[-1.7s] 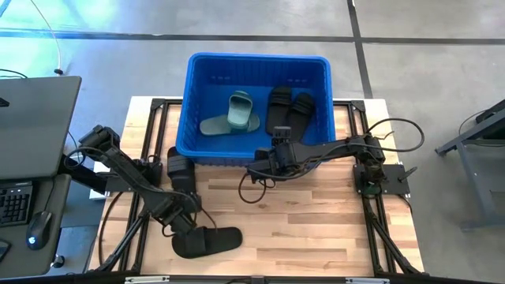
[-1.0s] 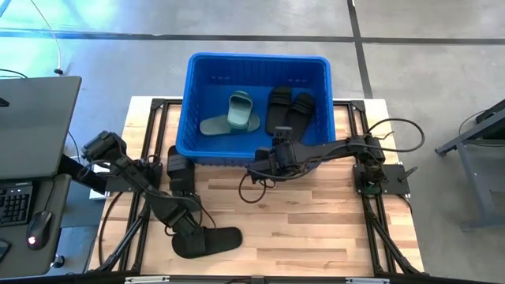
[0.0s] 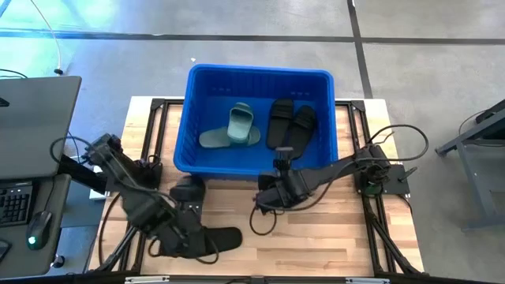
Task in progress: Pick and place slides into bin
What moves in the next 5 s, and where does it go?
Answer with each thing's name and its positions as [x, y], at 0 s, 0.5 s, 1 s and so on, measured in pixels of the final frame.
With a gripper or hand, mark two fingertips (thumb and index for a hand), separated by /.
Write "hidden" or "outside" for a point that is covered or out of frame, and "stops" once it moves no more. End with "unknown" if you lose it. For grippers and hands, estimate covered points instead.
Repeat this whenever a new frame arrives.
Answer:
blue plastic bin: [256, 121] [257, 128] [258, 130] stops
black slide with grey strap: [186, 207] [201, 194] [218, 194] [236, 173] [245, 136] [249, 144] [254, 151] [258, 154] stops
robot's left gripper: [188, 222]/[188, 222] [199, 208]/[199, 208] [215, 211]/[215, 211] [224, 213]/[224, 213] [232, 150]/[232, 150] [254, 165]/[254, 165] [243, 162]/[241, 164] [246, 161]/[240, 171] [234, 198]/[227, 207] [214, 226]/[210, 236] [201, 248]/[197, 257]
robot's right gripper: [276, 172]/[276, 163] [277, 181]/[277, 172] [280, 193]/[280, 184] [283, 201]/[284, 192] [290, 219]/[292, 209] [295, 229]/[297, 219] [295, 230]/[297, 220] [294, 229]/[297, 219] [290, 225]/[293, 215] [262, 252]/[259, 245] [239, 249]/[234, 243]

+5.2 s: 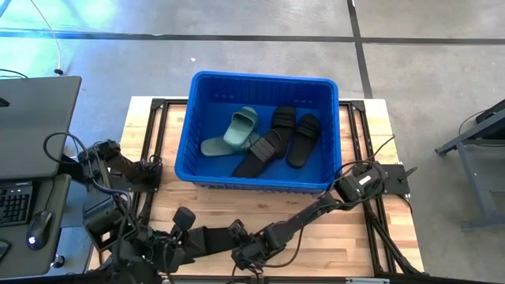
black slide with grey strap: [207, 241] [206, 234] [223, 216] [239, 183] [239, 135] [228, 132] stops
robot's left gripper: [201, 250]/[196, 260] [203, 254]/[198, 263] [201, 255]/[196, 263] [208, 246]/[204, 254] [214, 236]/[211, 244] [206, 229]/[203, 237] [206, 229]/[204, 237] [203, 235]/[199, 243] [201, 227]/[198, 236] [178, 199]/[174, 208] [181, 233]/[176, 241]
robot's right gripper: [238, 248]/[233, 241] [235, 240]/[234, 239] [242, 243]/[242, 243] [261, 211]/[261, 211] [246, 150]/[246, 150] [234, 155]/[234, 154] [235, 157]/[235, 148] [250, 163]/[253, 153] [304, 206]/[306, 194] [331, 241]/[326, 229] [335, 239]/[327, 229]

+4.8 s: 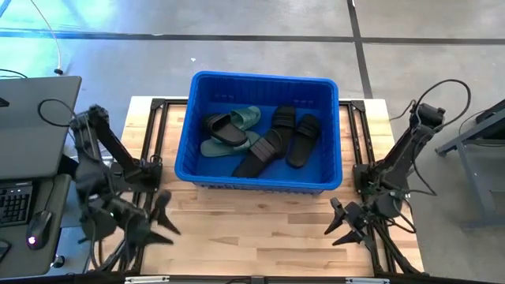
robot's left gripper: [182, 233]/[177, 241] [165, 206]/[160, 213] [160, 219]/[155, 225] [151, 203]/[147, 209] [169, 210]/[165, 217] [179, 200]/[176, 207] stops
robot's right gripper: [333, 246]/[325, 236] [346, 226]/[338, 216] [349, 224]/[340, 215] [348, 224]/[339, 215] [348, 222]/[339, 213] [335, 211]/[329, 201] [340, 217]/[333, 208] [342, 220]/[334, 211] [341, 221]/[334, 212] [338, 222]/[331, 213] [337, 223]/[330, 213]

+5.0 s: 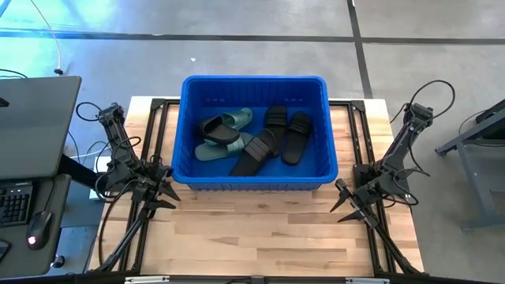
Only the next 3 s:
human hand: outside outside outside [2, 277]/[9, 263] [24, 232]/[33, 216] stops

